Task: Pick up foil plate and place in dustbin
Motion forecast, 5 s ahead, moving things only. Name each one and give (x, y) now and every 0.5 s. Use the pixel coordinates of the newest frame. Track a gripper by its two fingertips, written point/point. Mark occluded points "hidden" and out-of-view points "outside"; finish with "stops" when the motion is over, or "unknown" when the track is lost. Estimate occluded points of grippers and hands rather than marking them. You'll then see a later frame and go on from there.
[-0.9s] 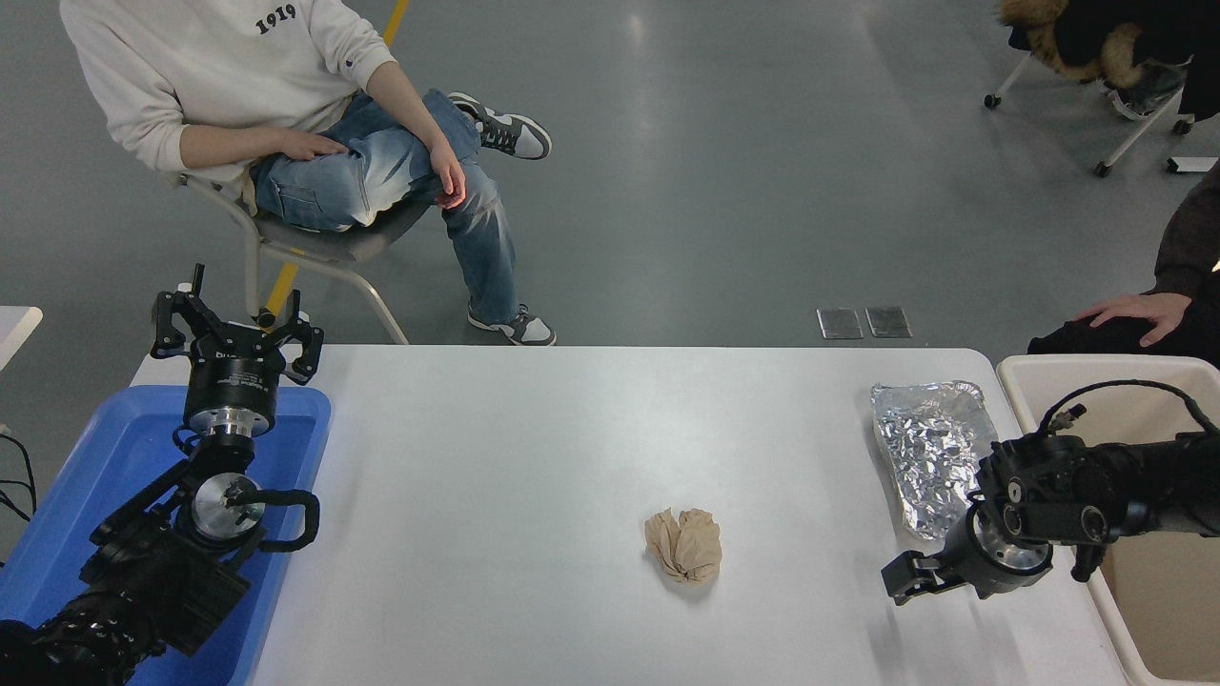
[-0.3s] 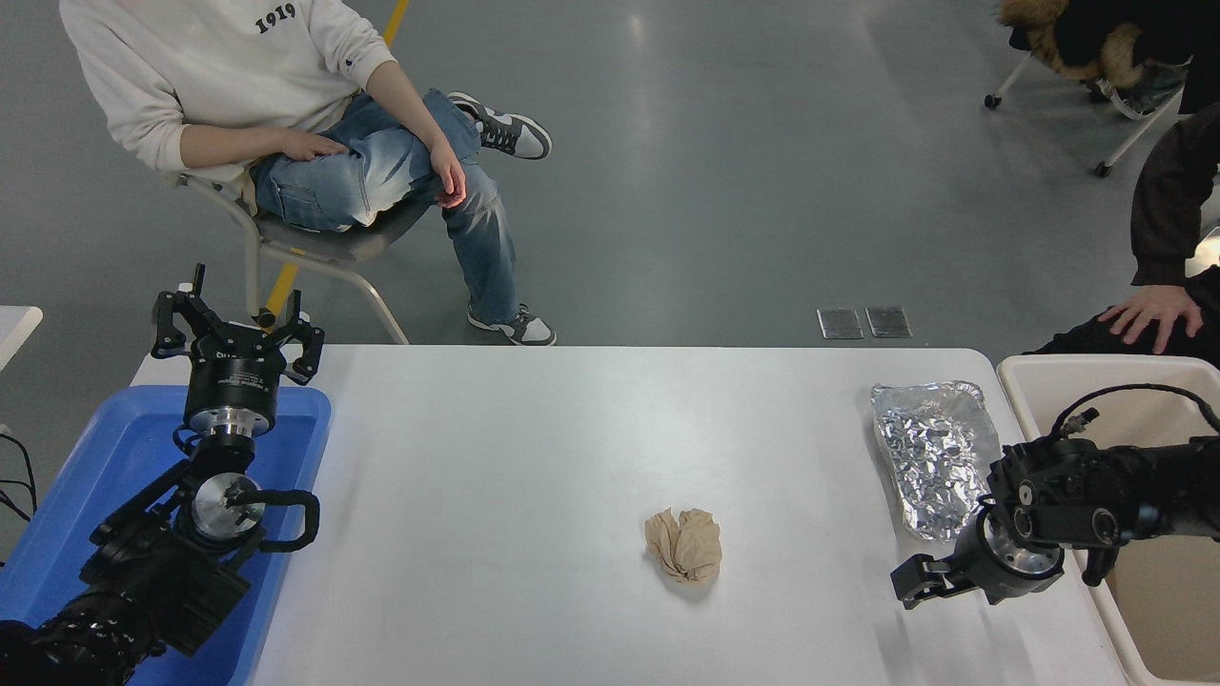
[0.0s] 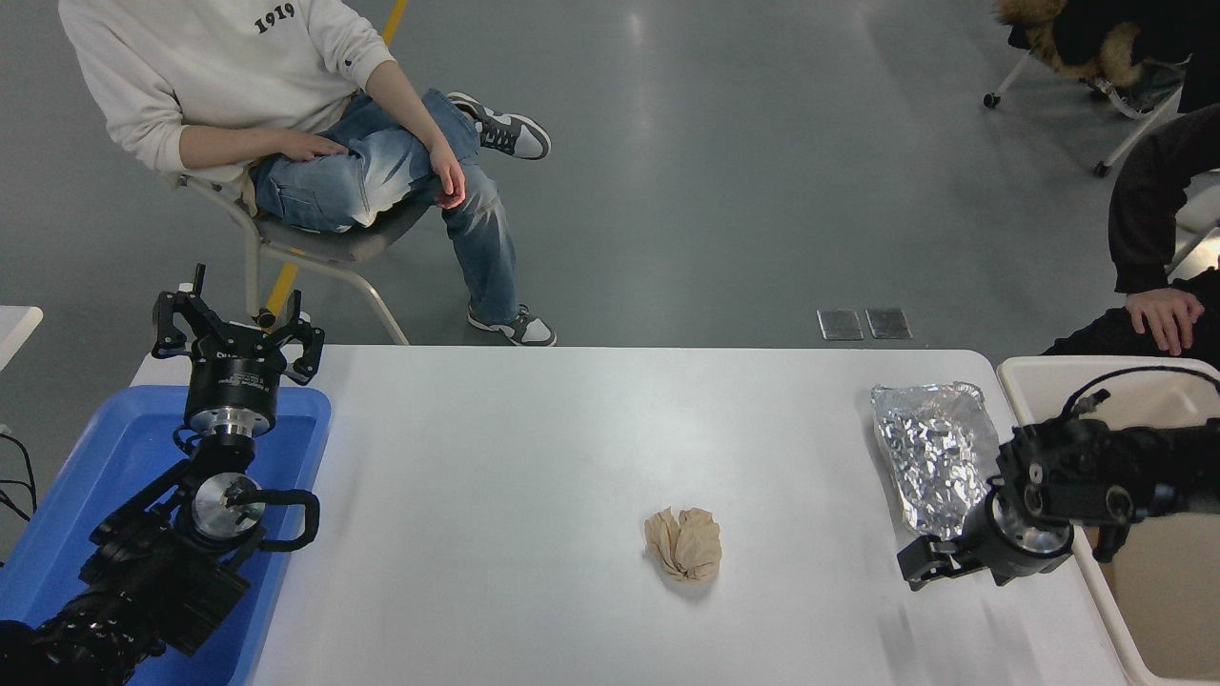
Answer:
crumpled foil plate: (947, 461) (947, 461) (947, 461) (947, 461) (947, 461) (947, 461) (947, 459) (973, 437) (1026, 384) (1073, 329) (1189, 291)
robot's right gripper: (918, 584)/(997, 581) (991, 467)/(1083, 462) (1066, 383)/(1178, 357) (1090, 296)/(1197, 266) (1013, 366)/(1099, 361) (982, 437)/(1013, 440) (992, 459)/(992, 459) (1015, 425)/(1015, 425) (1087, 341)/(1087, 341) (1121, 288)/(1121, 288) outside

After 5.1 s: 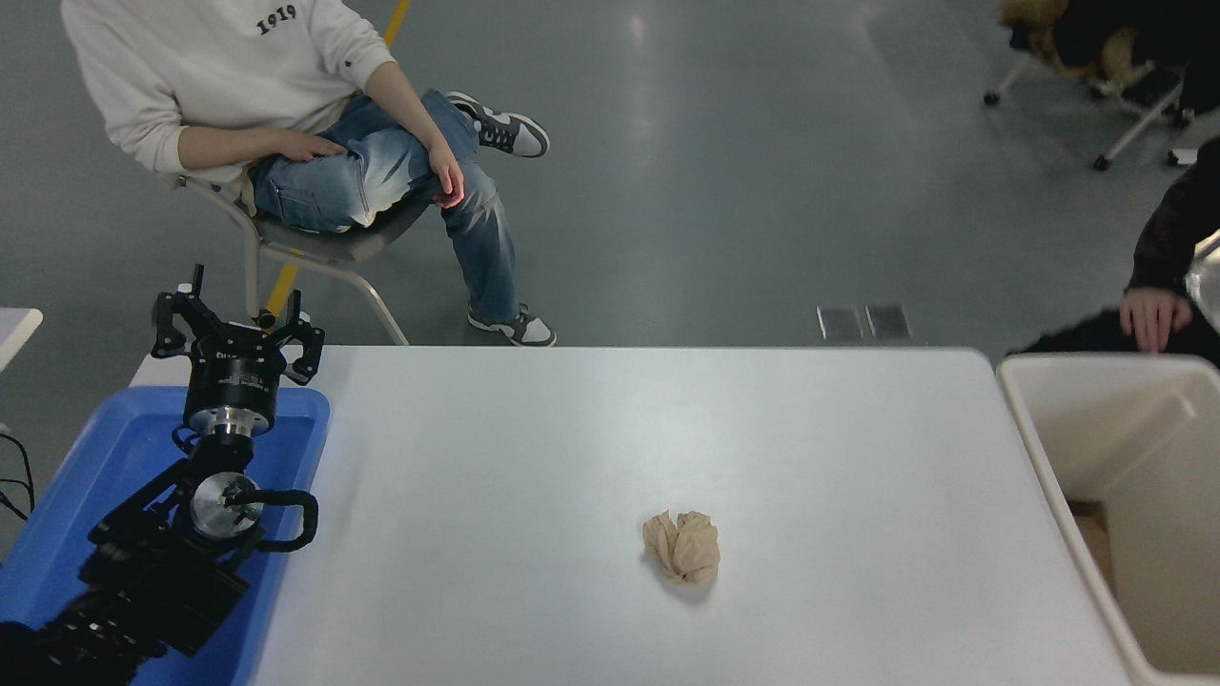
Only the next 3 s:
crumpled foil plate: (1212, 284) (1193, 440) (1139, 515) hidden hidden hidden hidden
robot's right gripper: outside outside (1186, 488)/outside (1167, 469)/outside (1105, 420)/(1210, 423) (925, 413)/(1031, 417) (851, 436)/(959, 439)

